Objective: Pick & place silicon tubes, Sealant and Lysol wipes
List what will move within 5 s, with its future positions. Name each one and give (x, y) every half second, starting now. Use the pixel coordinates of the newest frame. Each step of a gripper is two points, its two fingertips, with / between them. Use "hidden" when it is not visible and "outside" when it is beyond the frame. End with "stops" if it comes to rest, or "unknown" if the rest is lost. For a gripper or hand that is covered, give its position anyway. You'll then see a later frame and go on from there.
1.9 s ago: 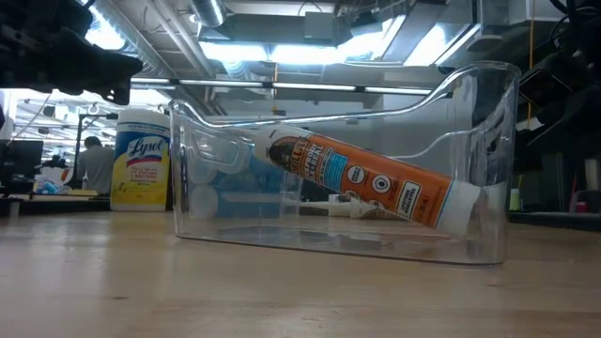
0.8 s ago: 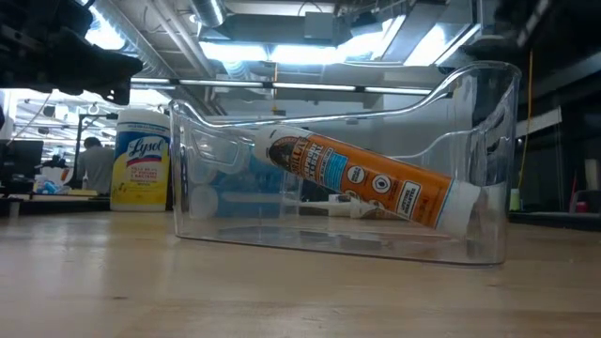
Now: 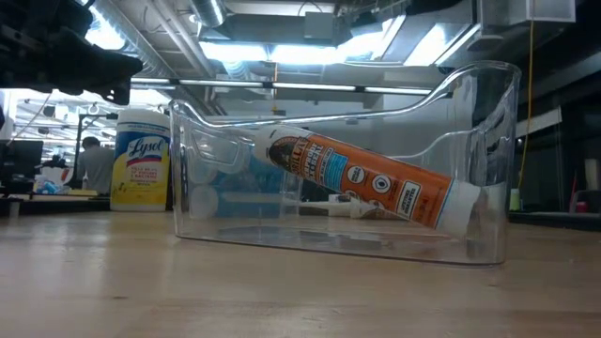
robot's right gripper: (418, 12)/(412, 20) (390, 56)/(392, 49) (386, 107)/(390, 98) (400, 130)/(400, 126) (398, 138)/(399, 131) (402, 156)/(407, 145) (416, 183)/(410, 175) (417, 209)/(411, 200) (415, 228)/(410, 221) (410, 230)/(410, 227) (419, 221)/(426, 224)

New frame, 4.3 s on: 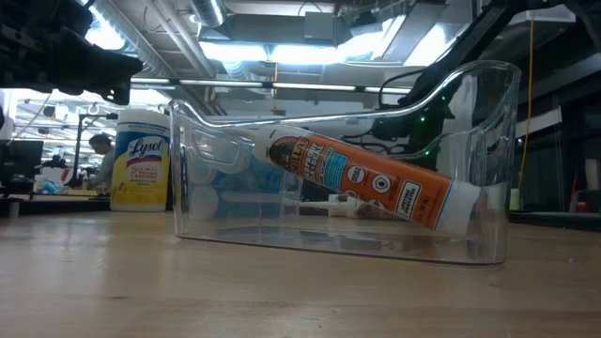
orange sealant tube: (401, 207) (404, 206) (421, 201) (426, 180) (423, 155) (409, 112) (395, 66) (396, 37) (384, 23) (356, 15) (353, 22)
robot's right gripper: (413, 231)/(409, 226) (414, 227)/(418, 227) (439, 219)/(450, 223) (440, 198)/(456, 211) (408, 160)/(419, 176) (390, 115)/(396, 133) (384, 64)/(385, 86) (392, 40)/(388, 67) (376, 23)/(372, 53) (328, 10)/(331, 45) (327, 12)/(331, 54)

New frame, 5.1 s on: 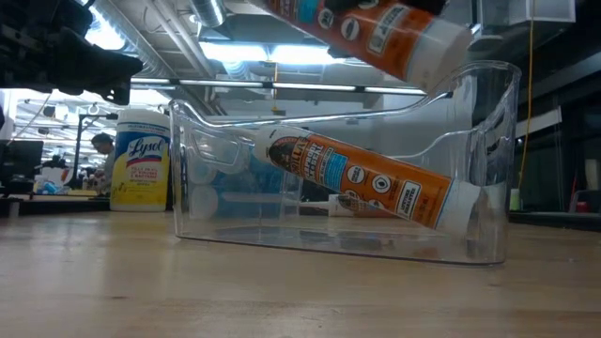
orange sealant tube: (354, 24) (344, 86) (357, 143) (359, 152) (360, 161) (367, 166) stops
clear plastic bin with curved rim: (349, 175) (349, 175) (355, 175) (361, 175) (368, 175) stops
robot's right gripper: (327, 18)/(331, 60) (329, 96)/(334, 128) (341, 161)/(346, 185) (352, 180)/(359, 203) (321, 132)/(337, 178) (312, 54)/(325, 104) (353, 76)/(361, 100) (358, 105)/(362, 112) (366, 122)/(369, 122) (370, 156)/(374, 151) (377, 182)/(380, 176)

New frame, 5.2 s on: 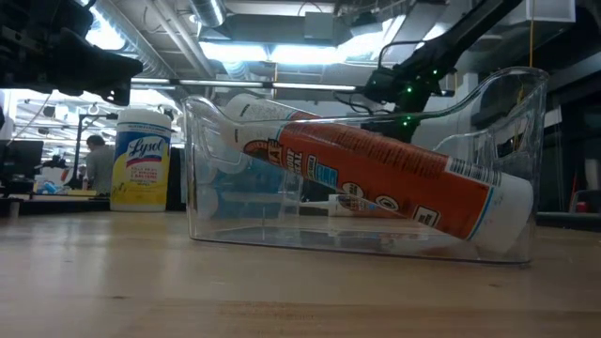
orange sealant tube: (376, 206) (376, 206) (375, 206) (372, 206) (367, 207) (361, 208) (358, 208) (357, 208) (361, 208) (362, 193) (357, 151)
robot's right gripper: (381, 186)/(381, 179) (383, 201)/(383, 193) (383, 216)/(382, 210) (380, 218)/(384, 217) (375, 217)/(386, 222) (379, 221)/(389, 227) (388, 234)/(398, 236) (391, 233)/(399, 235) (390, 228)/(400, 231) (366, 206)/(381, 213) (354, 159)/(368, 170)

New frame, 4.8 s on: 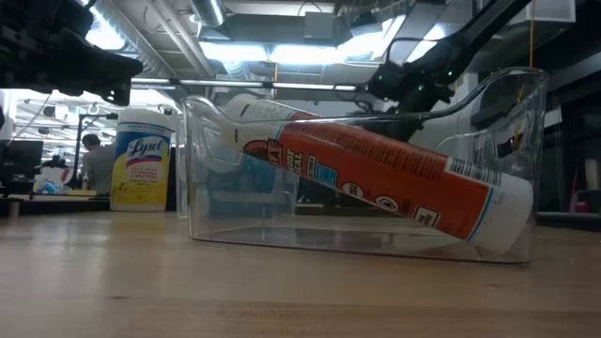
orange sealant tube: (359, 172) (355, 120) (356, 75) (365, 39) (373, 4) (362, 13) (350, 26) (338, 41) (345, 69) (365, 82) (380, 105)
robot's right gripper: (356, 178)/(371, 188) (354, 128)/(365, 141) (362, 81)/(368, 99) (372, 37)/(372, 63) (385, 9)/(379, 41) (391, 28)/(388, 55) (381, 41)/(381, 73) (374, 57)/(374, 91) (392, 84)/(388, 119) (413, 101)/(407, 142) (431, 124)/(423, 164)

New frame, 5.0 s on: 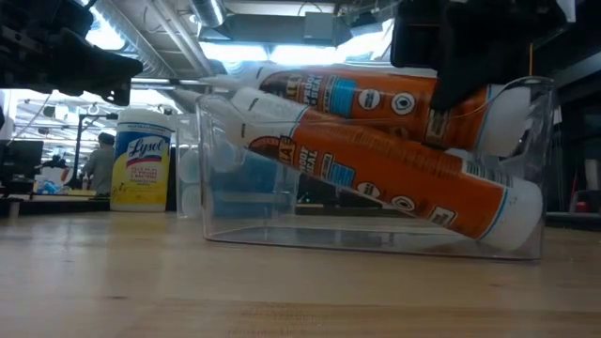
orange sealant tube: (376, 165) (386, 164) (394, 164) (386, 165) stops
orange sealant tube: (380, 105) (388, 130) (389, 135) (387, 149) (387, 155) stops
clear plastic bin with curved rim: (379, 176) (395, 177) (404, 177) (399, 176) stops
robot's right gripper: (431, 124)/(423, 164) (436, 128)/(428, 183) (435, 135)/(431, 189) (420, 85)/(407, 143) (421, 70)/(406, 123) (407, 62)/(394, 102) (422, 64)/(408, 105) (477, 48)/(444, 103) (544, 38)/(479, 92) (538, 43)/(478, 82) (533, 87)/(481, 109)

